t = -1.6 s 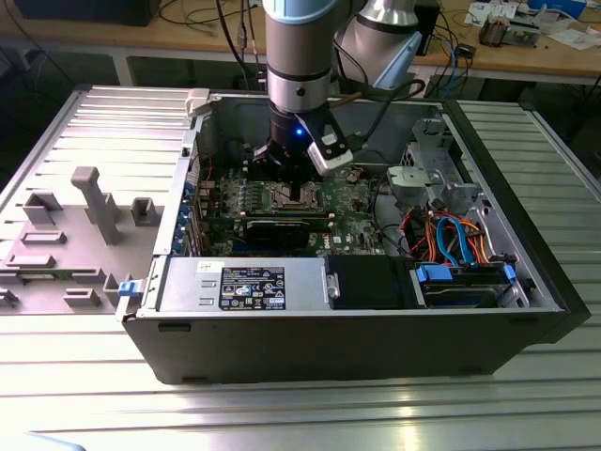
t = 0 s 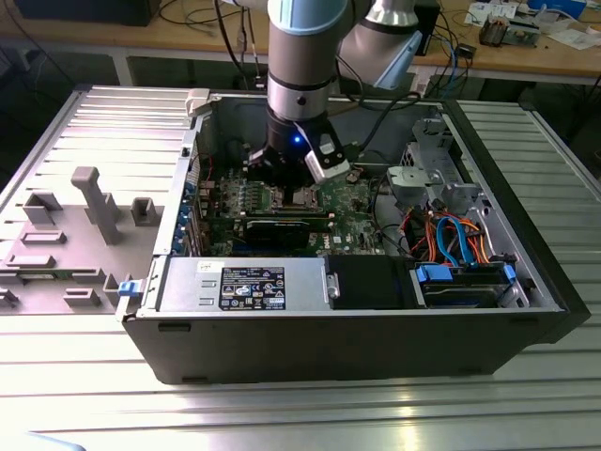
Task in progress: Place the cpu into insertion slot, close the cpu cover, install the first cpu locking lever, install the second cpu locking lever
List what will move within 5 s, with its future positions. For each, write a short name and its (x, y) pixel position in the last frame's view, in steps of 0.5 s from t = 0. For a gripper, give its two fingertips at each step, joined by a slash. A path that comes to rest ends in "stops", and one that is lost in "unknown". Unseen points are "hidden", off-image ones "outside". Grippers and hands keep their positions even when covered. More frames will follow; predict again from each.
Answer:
gripper: (287, 206)/(287, 206) (286, 207)/(286, 207) (284, 208)/(284, 208) (279, 209)/(279, 209) (278, 209)/(277, 209) (278, 209)/(277, 209) (278, 209)/(277, 209) (276, 211)/(276, 211) (275, 211)/(275, 211) stops

